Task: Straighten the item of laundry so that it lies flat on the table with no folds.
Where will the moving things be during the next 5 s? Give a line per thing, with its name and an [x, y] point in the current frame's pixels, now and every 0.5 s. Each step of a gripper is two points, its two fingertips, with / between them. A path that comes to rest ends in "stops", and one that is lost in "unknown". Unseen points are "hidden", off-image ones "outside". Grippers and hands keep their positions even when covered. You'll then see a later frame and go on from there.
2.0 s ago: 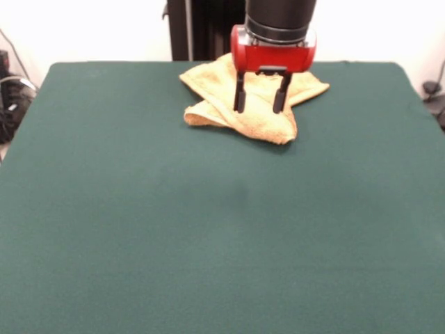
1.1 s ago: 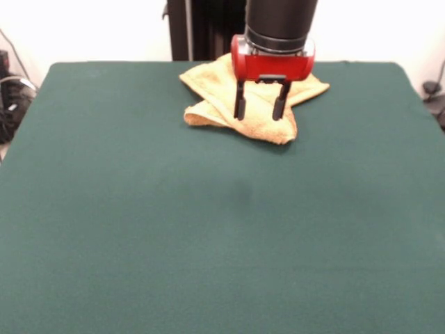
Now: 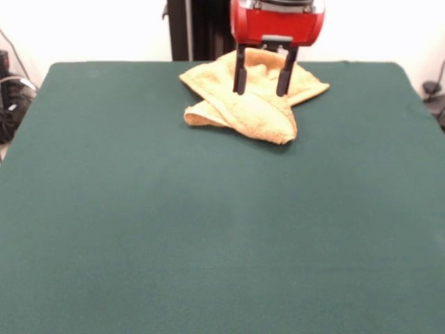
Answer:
gripper: [279, 94]/[248, 92] [279, 92]/[248, 91] [277, 91]/[245, 90] [270, 91]/[238, 90] [270, 91]/[239, 90] [275, 91]/[243, 90] [291, 90]/[259, 89] [304, 89]/[272, 89] [311, 89]/[280, 89] [313, 89]/[282, 89] [315, 92]/[283, 91]

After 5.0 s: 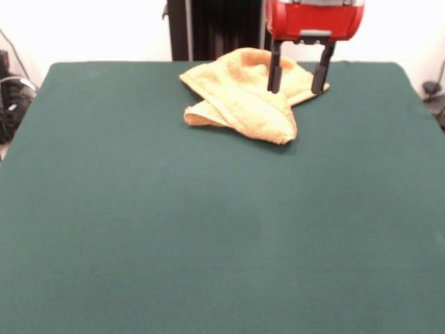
gripper: [314, 91]/[282, 90] [317, 100]/[284, 100] [316, 103]/[283, 103] [315, 94]/[282, 93] [313, 85]/[281, 84] [309, 82]/[279, 81] [305, 80]/[276, 80] [299, 88]/[272, 87] [293, 99]/[267, 98] [287, 116]/[262, 116] [285, 119]/[262, 119]

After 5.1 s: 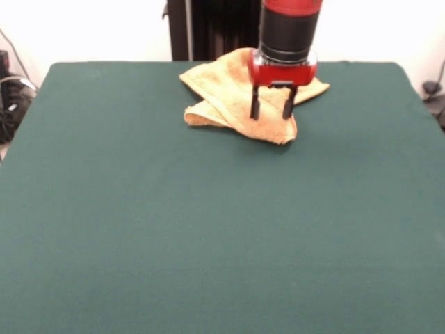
gripper: [285, 117]/[262, 117] [290, 107]/[265, 107] [301, 100]/[276, 100] stops

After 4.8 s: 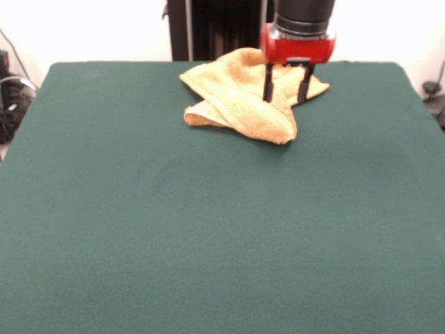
gripper: [300, 100]/[275, 101] [300, 101]/[275, 101] [300, 101]/[275, 101] [300, 102]/[275, 102] [301, 109]/[275, 109] [303, 116]/[276, 115] [303, 113]/[276, 113] [302, 108]/[275, 108] [303, 88]/[276, 88] [302, 82]/[276, 82] [300, 82]/[274, 82]

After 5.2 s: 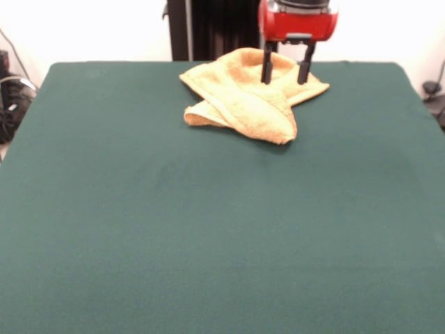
gripper: [300, 83]/[274, 82] [300, 78]/[274, 78] [304, 55]/[276, 55] [305, 48]/[277, 48] [304, 49]/[276, 49] [300, 63]/[272, 63] [285, 94]/[259, 94] [282, 112]/[258, 112] [281, 114]/[258, 114] [280, 119]/[258, 119] [278, 126]/[255, 126]

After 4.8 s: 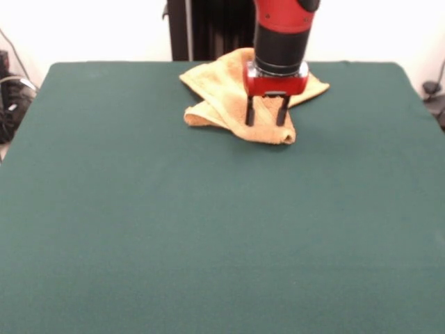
orange towel: [251, 96] [250, 96] [246, 96] [237, 95] stops
gripper: [279, 124]/[257, 124] [276, 126]/[253, 126] [267, 125]/[245, 126] [244, 127]/[221, 127] [243, 127]/[220, 129] [242, 127]/[219, 129] [241, 126]/[218, 129] [212, 119]/[189, 121] [185, 113]/[160, 113] [182, 111]/[157, 110] [185, 108]/[160, 108]

